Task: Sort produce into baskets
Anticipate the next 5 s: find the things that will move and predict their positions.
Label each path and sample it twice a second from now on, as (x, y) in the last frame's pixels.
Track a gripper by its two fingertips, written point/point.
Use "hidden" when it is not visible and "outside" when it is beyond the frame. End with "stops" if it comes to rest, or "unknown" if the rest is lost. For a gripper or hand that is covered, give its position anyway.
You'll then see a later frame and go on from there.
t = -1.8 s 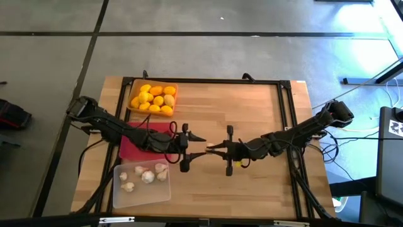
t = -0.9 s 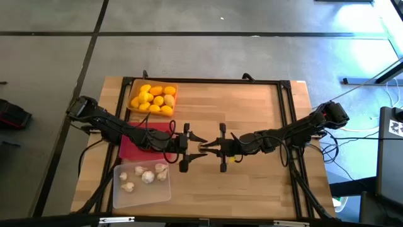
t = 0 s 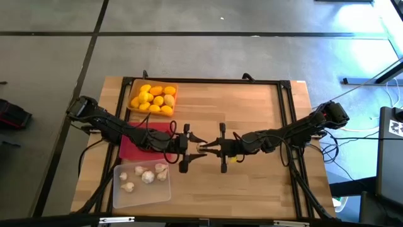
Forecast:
garlic bulb: (201, 148) (201, 148) (193, 155) (171, 169) (157, 179) (155, 183) hidden hidden hidden (154, 193) (154, 194)
robot's left gripper: (207, 144)/(207, 155) (207, 145)/(207, 153) (200, 151)/(200, 159) (177, 166)/(176, 173) (159, 180)/(158, 187) (156, 182)/(156, 189) (156, 180)/(156, 187) (158, 180)/(158, 187) (157, 177)/(158, 188) (162, 163)/(162, 174) (173, 144)/(172, 156)
robot's right gripper: (200, 147)/(200, 147) (200, 149)/(200, 144) (214, 150)/(213, 141) (222, 152)/(221, 144) stops

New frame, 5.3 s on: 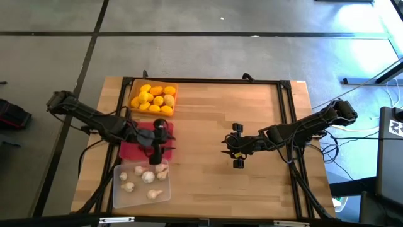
robot's left gripper: (176, 141)/(175, 149) (170, 133)/(170, 138) (164, 136)/(164, 138) (160, 135)/(160, 135) stops
robot's right gripper: (222, 151)/(222, 143) (221, 151)/(221, 143) (220, 150)/(220, 148) (225, 149)/(225, 149) (243, 138)/(242, 138) (250, 131)/(250, 131) stops

